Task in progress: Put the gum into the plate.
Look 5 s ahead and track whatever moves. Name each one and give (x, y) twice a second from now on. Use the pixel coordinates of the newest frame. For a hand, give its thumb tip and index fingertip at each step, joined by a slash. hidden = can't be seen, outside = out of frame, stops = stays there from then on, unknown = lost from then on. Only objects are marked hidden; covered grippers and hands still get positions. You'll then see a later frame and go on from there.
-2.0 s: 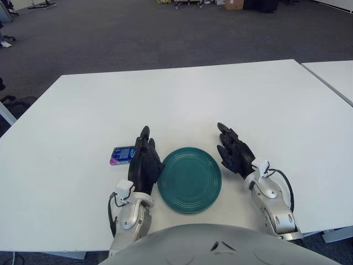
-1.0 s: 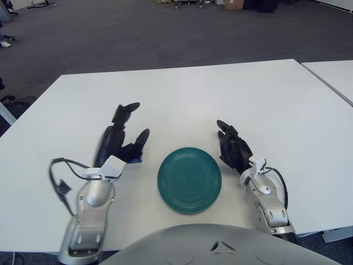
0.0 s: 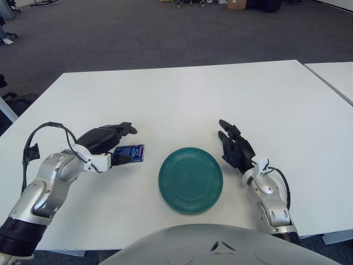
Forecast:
blue and pink gum pack: (127, 155) (127, 155) (127, 155) (127, 155) (127, 149) (129, 148) (129, 150) (126, 135) (141, 139) (149, 158) (149, 158)
left robot hand: (132, 159)/(136, 132) (132, 163)/(137, 137) (132, 161)/(137, 137) (131, 160)/(136, 138) (131, 156)/(134, 140) (128, 157)/(136, 141) (127, 159)/(137, 143) (123, 144)/(136, 128) (132, 122)/(143, 114) (152, 131)/(165, 126) (170, 144)/(182, 142)

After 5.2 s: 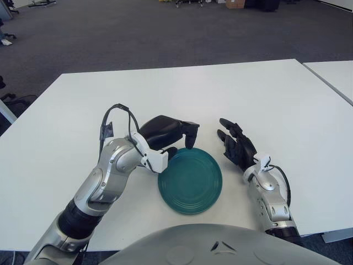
blue and pink gum pack: (149, 158) (149, 158) (149, 158) (149, 158) (149, 158) (149, 158) (149, 158) (149, 158) (150, 157) (151, 154) (152, 147)
left robot hand: (176, 149)/(189, 149) (177, 149)/(188, 149) (177, 148)/(188, 149) (170, 147)/(179, 143) (157, 153)/(165, 131) (147, 163)/(161, 124) (145, 169)/(161, 126) (143, 171)/(158, 130) (149, 168)/(159, 134) (156, 164)/(163, 138) (156, 158)/(162, 139)

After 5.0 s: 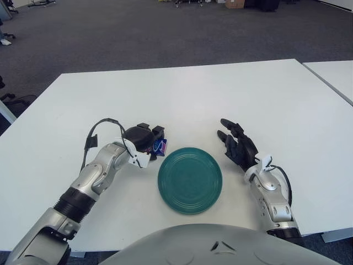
blue and pink gum pack: (152, 147) (151, 148) (147, 141) (150, 133) (168, 139) (187, 146) (196, 159) (196, 164) (197, 163) (205, 170) (212, 188)
left robot hand: (156, 158)/(162, 139) (152, 160)/(162, 141) (145, 155)/(157, 136) (148, 147)/(161, 128) (167, 153)/(181, 134) (186, 159)/(201, 139) (194, 171)/(209, 152) (191, 175)/(208, 157) (192, 175)/(207, 155) (194, 180)/(206, 157) (185, 188)/(201, 159)

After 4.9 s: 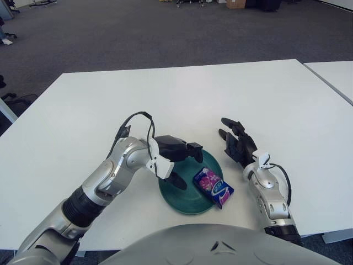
left robot hand: (186, 188)/(200, 162) (181, 185)/(202, 148) (174, 137)/(174, 100) (147, 124)/(134, 109) (132, 143)/(119, 135) (134, 147)/(124, 135) (136, 150)/(129, 135) (140, 153)/(137, 135) (151, 156)/(149, 135) stops
right robot hand: (228, 133)/(222, 119) (227, 132)/(221, 118) (228, 132)/(222, 118) (228, 134)/(221, 119) (229, 136)/(222, 121) (230, 138)/(223, 123) (230, 140)/(223, 124) (230, 143)/(222, 126) (227, 145)/(220, 126) stops

